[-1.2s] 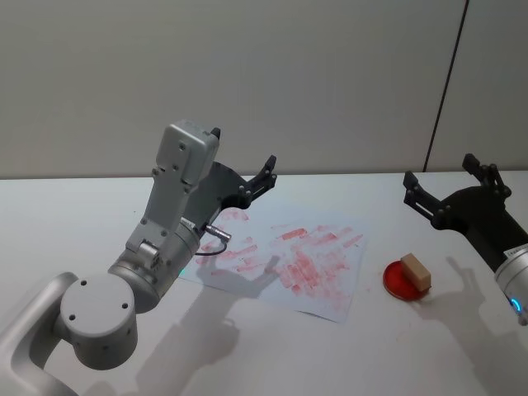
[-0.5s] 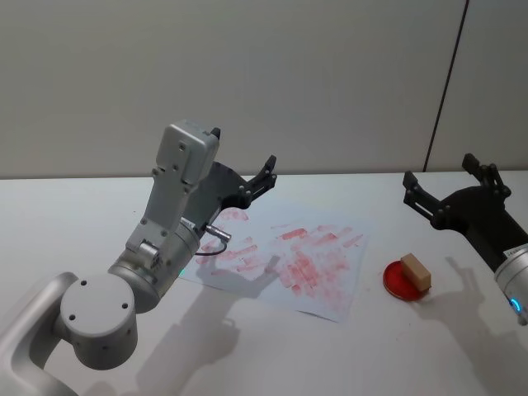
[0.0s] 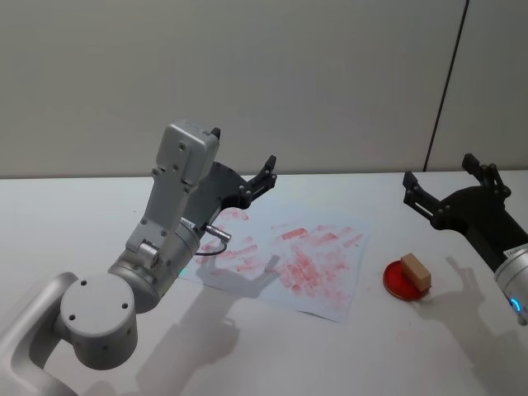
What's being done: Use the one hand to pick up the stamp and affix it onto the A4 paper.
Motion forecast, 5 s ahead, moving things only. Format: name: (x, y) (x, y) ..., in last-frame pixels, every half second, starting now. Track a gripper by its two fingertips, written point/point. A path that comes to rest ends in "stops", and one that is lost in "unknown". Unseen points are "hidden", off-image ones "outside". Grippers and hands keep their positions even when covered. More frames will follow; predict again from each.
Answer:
wooden block stamp: (416, 272) (416, 272) (416, 272) (416, 272) (416, 272) (415, 272) (415, 272) (412, 273) (406, 262) (382, 236) (339, 233)
robot's right gripper: (410, 185)/(465, 169) (413, 193)/(467, 176) (421, 234)/(472, 216) (411, 264)/(460, 242) (401, 277)/(448, 254) (390, 283)/(434, 260) (389, 282)/(422, 264) (398, 277)/(411, 270) (399, 271)/(409, 265) (376, 231)/(386, 225) (324, 233)/(333, 226)

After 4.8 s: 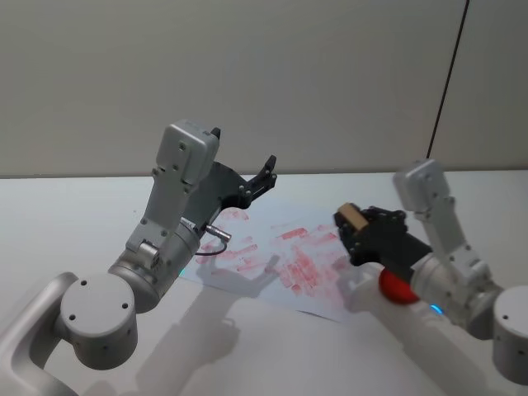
wooden block stamp: (353, 222) (317, 250) (311, 269) (312, 278) (315, 263) (336, 240) (380, 234) (393, 250) (405, 267) (407, 273) (406, 275)
robot's right gripper: (343, 224)/(353, 217) (307, 253)/(316, 246) (301, 272)/(310, 265) (303, 282)/(312, 276) (304, 268)/(313, 262) (325, 239)/(335, 234) (374, 235)/(384, 230) (395, 251)/(406, 246) (397, 270)/(407, 265) (393, 277)/(408, 268) (383, 284)/(417, 265)

